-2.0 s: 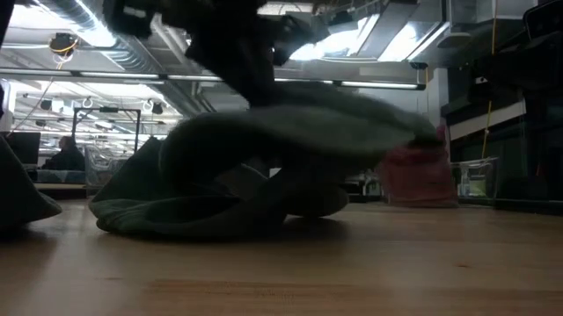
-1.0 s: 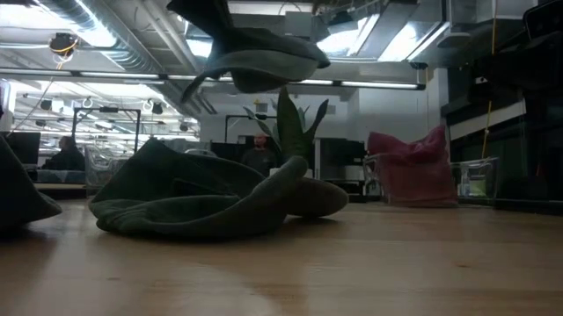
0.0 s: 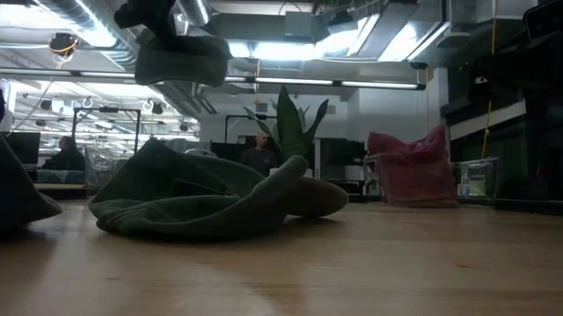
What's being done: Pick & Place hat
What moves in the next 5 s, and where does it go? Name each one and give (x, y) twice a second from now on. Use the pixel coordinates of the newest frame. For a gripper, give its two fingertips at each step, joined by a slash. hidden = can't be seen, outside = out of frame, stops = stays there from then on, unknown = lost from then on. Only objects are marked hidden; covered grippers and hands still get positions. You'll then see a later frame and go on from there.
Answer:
green baseball cap: (183, 60) (152, 76) (155, 103) (158, 119) (161, 137) (163, 156) (158, 165) stops
robot's left gripper: (175, 46)/(175, 47) (151, 65)/(151, 65) (162, 94)/(162, 94) (162, 110)/(162, 111) (164, 124)/(164, 124) (169, 139)/(168, 140) (166, 136)/(163, 141) (173, 126)/(173, 133) (188, 117)/(191, 119) (184, 115)/(184, 115) (175, 124)/(184, 123)

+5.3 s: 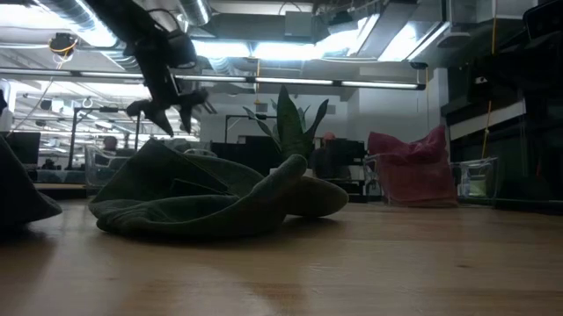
green baseball cap: (157, 169) (157, 169) (157, 169) (161, 165) (164, 159) (163, 157) (158, 155) (155, 153) (165, 152) stops
robot's left gripper: (174, 134)/(189, 132) (171, 144)/(186, 143) (178, 149)/(187, 149) (192, 150)/(192, 150) (190, 136)/(190, 136) (184, 135)/(184, 135) (177, 125)/(177, 125) (171, 128)/(171, 128) (180, 129)/(179, 128) (179, 133)/(173, 131) (192, 84)/(185, 81)

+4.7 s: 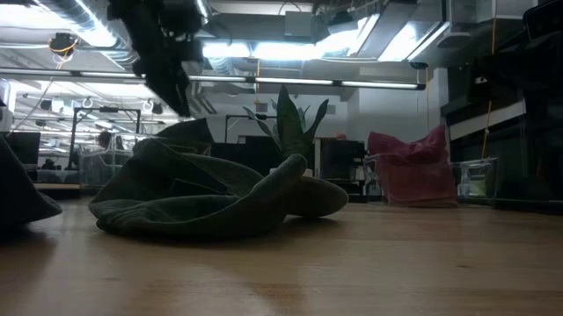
green baseball cap: (211, 193) (211, 193) (211, 193) (211, 193) (211, 193) (208, 196) (213, 190) (208, 151) (198, 111) (171, 130) (150, 136)
robot's left gripper: (188, 115)/(183, 114) (190, 68)/(175, 60) (165, 80)/(137, 60) (163, 119)/(130, 104) (163, 156)/(139, 151) (143, 160)/(133, 154) (151, 151)/(151, 150) (180, 92)/(180, 92) (174, 61)/(174, 61) (156, 72)/(156, 72) (120, 87)/(120, 87)

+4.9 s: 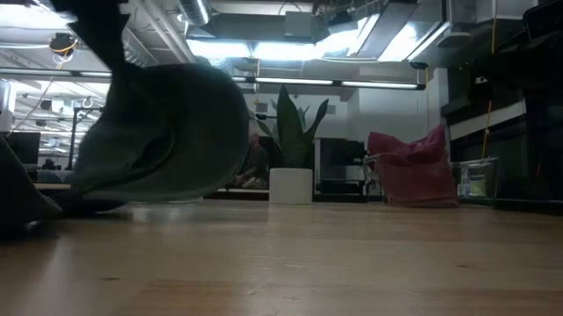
green baseball cap: (158, 139) (117, 125) (77, 112) (43, 106) (38, 131) (33, 157) (31, 167) stops
robot's left gripper: (126, 81)/(126, 82) (126, 57)/(126, 57) outside outside outside outside outside outside (7, 52)/outside (43, 96)/outside (5, 85)/outside

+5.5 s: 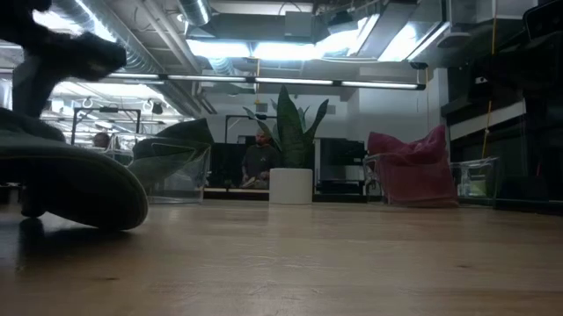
green baseball cap: (33, 169) (41, 174) (49, 180) (60, 142) (70, 94) (65, 66) (66, 56) (93, 53) (115, 53) (135, 57) (141, 79)
robot's left gripper: (28, 145)/outside (25, 191)/outside outside (34, 126)/(33, 126) (67, 59)/(66, 58) (67, 38)/(66, 38) (65, 27)/(64, 27) (71, 23)/(71, 24) (99, 20)/(99, 20) (129, 31)/(129, 31) (137, 47)/(137, 47)

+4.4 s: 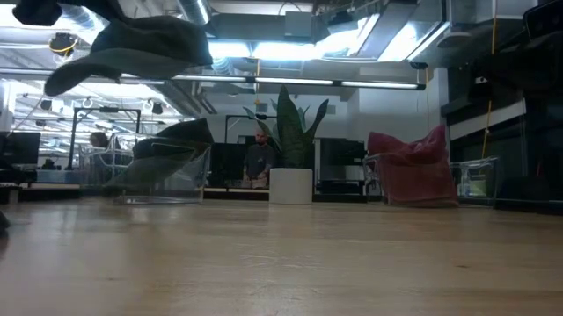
green baseball cap: (164, 155) (164, 155) (164, 156) (173, 162) (177, 166) stops
green baseball cap: (134, 53) (138, 74) (153, 102) (163, 127) (163, 137) (157, 143) (152, 148) (148, 153) stops
clear plastic bin: (144, 171) (144, 171) (144, 171) (152, 171) (157, 171) stops
robot's left gripper: (126, 27)/(126, 27) (134, 44)/(134, 44) (157, 75)/(156, 76) (152, 107)/(152, 107) (166, 100)/(162, 105) (170, 73)/(170, 82) (161, 79)/(166, 79) (130, 94)/(142, 90) (128, 121)/(141, 115) (123, 122)/(136, 120) (130, 139)/(142, 138)

